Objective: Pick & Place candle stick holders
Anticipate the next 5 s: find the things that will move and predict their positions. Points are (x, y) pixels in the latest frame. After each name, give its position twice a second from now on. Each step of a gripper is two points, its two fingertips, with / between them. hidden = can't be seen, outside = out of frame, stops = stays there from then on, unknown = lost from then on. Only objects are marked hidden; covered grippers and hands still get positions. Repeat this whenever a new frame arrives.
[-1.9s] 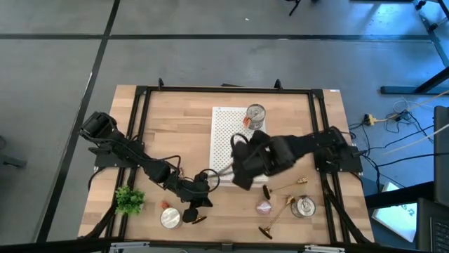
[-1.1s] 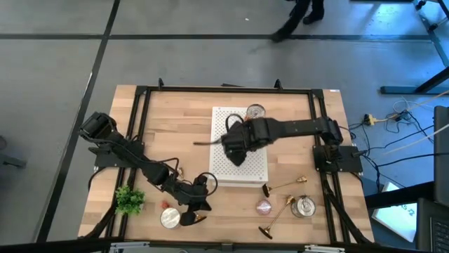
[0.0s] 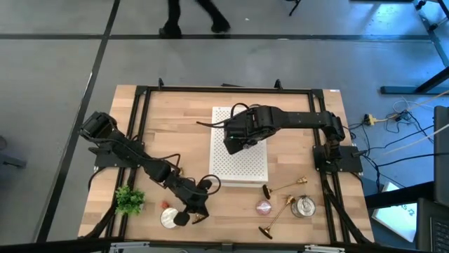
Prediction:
purple patterned candle tin: (249, 140) (250, 144) (250, 145) hidden hidden hidden hidden (248, 149) stops
robot's right gripper: (238, 144)/(251, 138) (242, 148)/(255, 141) (242, 150)/(256, 142) (243, 154)/(257, 143) (241, 151)/(255, 140) (237, 149)/(250, 137) (235, 189)/(242, 170) (252, 191)/(260, 176) (253, 178)/(254, 177) (258, 169)/(258, 169) (277, 163)/(277, 163)

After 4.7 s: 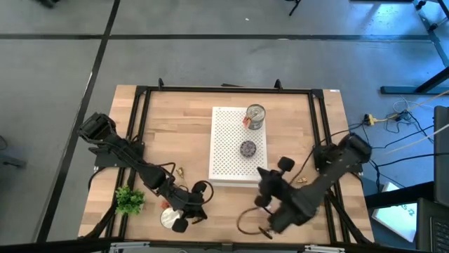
purple patterned candle tin: (248, 149) (248, 149) (248, 149) (248, 149) (247, 145) (247, 140) stops
robot's right gripper: (258, 168)/(258, 168) (273, 168)/(273, 168) (257, 164)/(257, 164) (249, 162)/(249, 162) (248, 154)/(248, 154) (248, 147)/(248, 147) (248, 162)/(248, 162) (264, 206)/(264, 206) (276, 218)/(276, 218) (287, 211)/(287, 211) (284, 194)/(284, 194)

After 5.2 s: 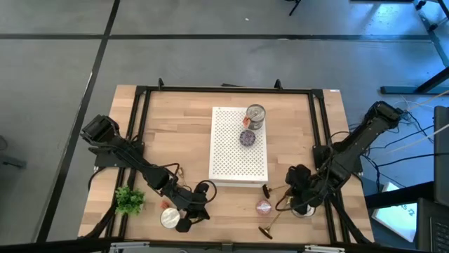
robot's right gripper: (286, 194)/(286, 194) (284, 192)/(284, 192) (284, 192)/(284, 192) (287, 185)/(287, 185) (286, 186)/(286, 186) (288, 190)/(288, 186) (287, 190)/(287, 182) (289, 187)/(290, 178) stops

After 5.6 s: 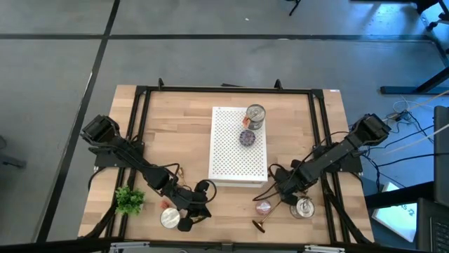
brass candlestick holder: (288, 181) (289, 169) (286, 157) (276, 160) (261, 183) (246, 206) (240, 205) (234, 204) (229, 203) stops
robot's left gripper: (211, 217)/(211, 217) (211, 217)/(211, 217) (211, 217)/(211, 217) (213, 218)/(213, 218) (213, 225)/(213, 225) (230, 206)/(230, 206) (221, 219)/(221, 219) (226, 212)/(225, 214) (229, 207)/(228, 209) (228, 209)/(227, 211) (226, 211)/(226, 212)
robot's right gripper: (289, 186)/(289, 186) (292, 177)/(293, 176) (294, 160)/(295, 159) (276, 154)/(277, 153) (258, 186)/(258, 185) (243, 194)/(243, 194) (233, 188)/(232, 188) (234, 197)/(234, 197) (228, 189)/(227, 189) (226, 186)/(226, 186) (225, 185)/(224, 185)

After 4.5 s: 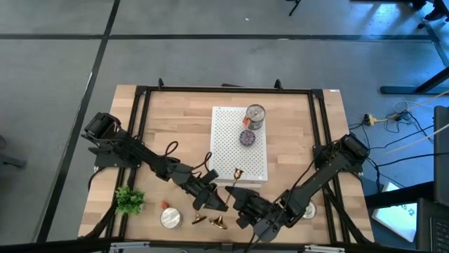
brass candlestick holder: (227, 200) (227, 200) (223, 202) (223, 190) (224, 168) (225, 160) (226, 156) (241, 157) (242, 156) (240, 156) (239, 156)
robot's left gripper: (228, 209)/(227, 211) (226, 211)/(226, 212) (227, 212)/(226, 212) (227, 202)/(226, 203) (229, 174)/(229, 175) (231, 166)/(231, 166) (231, 161)/(231, 162) (247, 161)/(247, 161) (244, 156)/(244, 157) stops
robot's right gripper: (226, 186)/(226, 186) (225, 185)/(224, 185) (221, 190)/(222, 183) (235, 192)/(243, 180) (264, 222)/(257, 202) (256, 209)/(250, 190) (276, 202)/(265, 183) (283, 184)/(275, 164) stops

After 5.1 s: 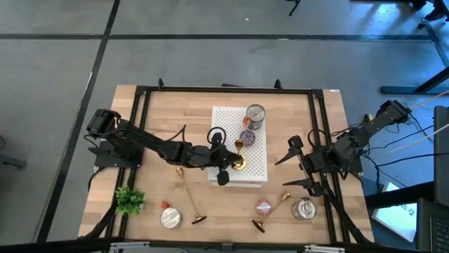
brass candlestick holder: (239, 156) (233, 158) (227, 160) (226, 157) (225, 158) (225, 159) stops
robot's left gripper: (241, 157)/(242, 158) (234, 158)/(234, 159) (231, 160)/(231, 160) (230, 158)/(230, 159) (228, 157)/(229, 159) (229, 161)/(229, 162) (223, 157)/(226, 167) (205, 180)/(205, 193) (197, 202)/(194, 215) (176, 214)/(176, 224) (165, 206)/(167, 213)

